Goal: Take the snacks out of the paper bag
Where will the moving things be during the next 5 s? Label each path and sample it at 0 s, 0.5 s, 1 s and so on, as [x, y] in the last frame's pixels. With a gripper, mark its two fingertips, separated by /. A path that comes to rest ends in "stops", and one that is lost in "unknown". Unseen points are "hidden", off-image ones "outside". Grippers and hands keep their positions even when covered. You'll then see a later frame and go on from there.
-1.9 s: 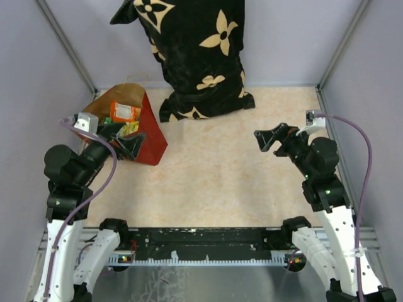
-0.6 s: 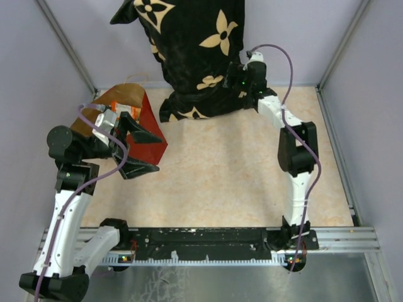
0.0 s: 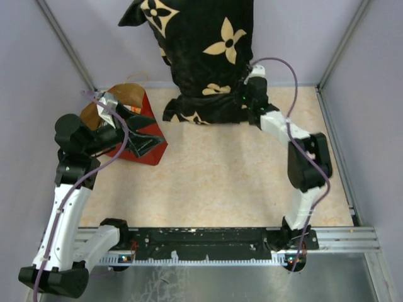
black pillow with cream flowers: [205, 59] [293, 125] [315, 131] [330, 131] [335, 128] [336, 142] [336, 146] stops
robot's left gripper: [156, 121]/[164, 137] [165, 119]/[176, 126] [177, 119]/[189, 126] [177, 122]/[191, 128] [180, 126]/[193, 132] [178, 129]/[192, 136] [172, 133]/[188, 139] [173, 138]/[189, 144] [173, 141]/[189, 146] [158, 132]/[178, 136] [134, 113]/[158, 115]
robot's right gripper: [237, 92]/[237, 92] [325, 109]/[325, 109] [348, 120]/[349, 120] [365, 107]/[366, 108] [355, 99]/[356, 100] [346, 90]/[375, 107] [268, 91]/[296, 96] [264, 132]/[286, 135] [288, 137]/[308, 145] [247, 124]/[270, 127] [214, 137]/[237, 137]

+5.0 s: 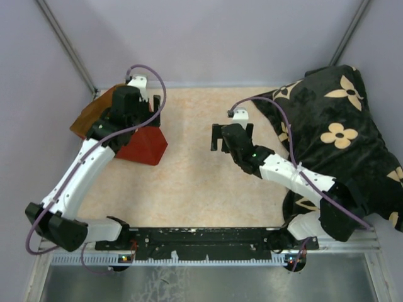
red paper bag: [123, 126] [123, 126] [159, 134] [183, 139] [185, 140] [185, 140] [183, 140] [180, 139] [179, 141] [177, 146] [176, 149]
green and yellow candy packet: hidden [118, 130] [158, 140] [184, 146] [185, 147] [185, 147] [184, 147] [182, 147] [181, 150] [178, 157] [176, 159]
orange snack packet: hidden hidden hidden hidden [188, 126] [188, 126] [187, 127] [184, 127] [185, 130] [187, 136] [188, 139]
robot's left gripper: [133, 112]/[157, 114] [143, 119]/[149, 120] [189, 131]/[189, 131] [198, 110]/[218, 123] [127, 100]/[152, 101] [139, 119]/[159, 123] [141, 128]/[143, 128] [134, 127]/[134, 127] [150, 126]/[150, 126] [154, 117]/[155, 117] [168, 117]/[168, 117]
robot's right gripper: [215, 139]/[237, 138] [223, 145]/[246, 145] [227, 150]/[250, 148] [232, 147]/[256, 146] [230, 146]/[254, 144] [217, 117]/[243, 115] [205, 116]/[229, 111] [196, 117]/[214, 110] [195, 121]/[196, 120] [196, 137]/[197, 137] [185, 154]/[186, 153]

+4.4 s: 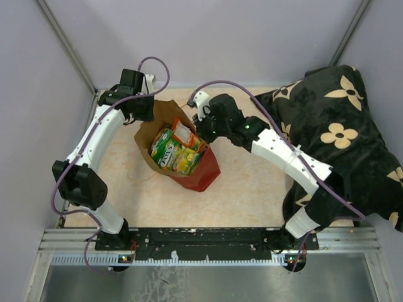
red paper bag: [177, 145] [176, 148] [175, 151] [174, 154] [174, 154] [173, 155] [174, 153] [175, 152] [175, 152] [175, 152] [179, 147]
green and yellow candy packet: [178, 157] [177, 159] [175, 161] [173, 163] [173, 163] [170, 165] [170, 163] [171, 162] [171, 162] [171, 162] [176, 157]
orange snack packet: [186, 135] [187, 139] [188, 142] [190, 145] [189, 146] [185, 149] [186, 146] [187, 145] [187, 145] [187, 145] [190, 140]
robot's left gripper: [153, 119]/[154, 119] [167, 117]/[167, 117] [168, 117]/[169, 117] [169, 117]/[169, 117] [170, 117]/[170, 117] [171, 113]/[171, 113] [171, 112]/[171, 112] [172, 108]/[172, 108] stops
robot's right gripper: [196, 134]/[196, 134] [187, 152]/[187, 151] [181, 155]/[196, 135] [230, 92]/[234, 91] [205, 116]/[206, 116] [193, 129]/[193, 129] [208, 139]/[208, 139] [213, 136]/[233, 136] [218, 115]/[238, 117] [215, 121]/[219, 122] [215, 103]/[215, 103]

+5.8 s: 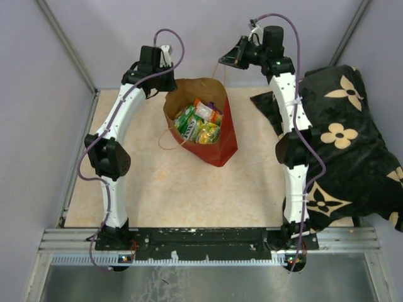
red paper bag: [201, 120] [192, 132] [183, 148] [179, 155] [179, 157] [180, 157] [180, 157] [180, 157] [179, 156] [184, 149] [193, 137]
green and yellow candy packet: [201, 130] [195, 140] [179, 153] [171, 173] [173, 186] [173, 186] [173, 186] [173, 186] [173, 185] [181, 178] [195, 164]
orange snack packet: [207, 113] [196, 119] hidden [166, 167] [167, 169] [167, 171] [168, 169] [169, 169] [171, 168] [178, 161] [190, 149]
robot's left gripper: [176, 87]/[176, 87] [152, 99]/[170, 99] [121, 118]/[144, 114] [132, 130]/[154, 126] [144, 135]/[164, 135] [146, 140]/[165, 140] [151, 139]/[169, 138] [152, 138]/[166, 137] [151, 138]/[165, 136] [155, 137]/[165, 135] [166, 126]/[167, 126]
robot's right gripper: [217, 62]/[217, 62] [175, 104]/[176, 104] [177, 154]/[177, 154] [158, 184]/[171, 175] [206, 140]/[220, 135] [220, 151]/[235, 162] [226, 148]/[231, 153] [224, 144]/[230, 150] [222, 144]/[224, 145] [224, 136]/[225, 136] [225, 119]/[225, 120]

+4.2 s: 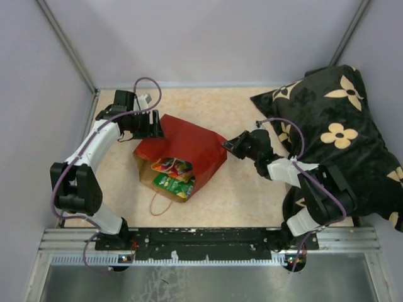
red paper bag: [179, 156] [188, 144] [197, 131] [205, 121] stops
green and yellow candy packet: [174, 185] [187, 171] [201, 157] [212, 146] stops
orange snack packet: [172, 168] [184, 156] [196, 143] [205, 133] stops
robot's left gripper: [151, 137]/[165, 136] [161, 135]/[164, 134] [169, 117]/[170, 117] [173, 115]/[180, 112] [156, 115]/[172, 110] [153, 124]/[169, 118] [149, 121]/[166, 118] [145, 142]/[162, 140] [143, 146]/[161, 145] [144, 149]/[162, 148] [145, 149]/[163, 148]
robot's right gripper: [224, 144]/[224, 144] [223, 126]/[223, 126] [228, 109]/[228, 109] [227, 80]/[238, 85] [202, 71]/[208, 70] [203, 116]/[208, 114] [218, 82]/[243, 77] [214, 181]/[235, 170] [220, 168]/[241, 163] [215, 162]/[234, 157] [208, 156]/[224, 148]

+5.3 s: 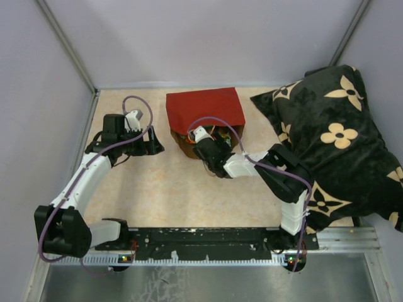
red paper bag: [205, 122] [205, 121] [205, 133] [207, 145] [205, 141] [200, 130] [197, 120] [197, 117] [198, 115] stops
green and yellow candy packet: [213, 143] [215, 145] [217, 159] [214, 174] [208, 170] [203, 156] [197, 145] [184, 156] [171, 166] [147, 172] [130, 192]
orange snack packet: [203, 135] [203, 136] [203, 152] [204, 169] hidden hidden hidden hidden hidden [213, 135] [213, 135]
robot's left gripper: [146, 150]/[163, 149] [146, 150]/[163, 149] [146, 148]/[163, 147] [137, 131]/[155, 130] [147, 142]/[163, 141] [163, 154]/[175, 148] [167, 131]/[179, 123] [155, 132]/[170, 129] [148, 125]/[164, 123] [122, 109]/[143, 103] [131, 139]/[150, 132]
robot's right gripper: [211, 152]/[223, 143] [216, 146]/[217, 146] [220, 164]/[220, 164] [216, 179]/[216, 179] [211, 183]/[212, 183] [200, 160]/[200, 160] [205, 133]/[205, 133] [233, 125]/[233, 125] [214, 164]/[214, 164] [152, 164]/[152, 164] [159, 162]/[175, 159]

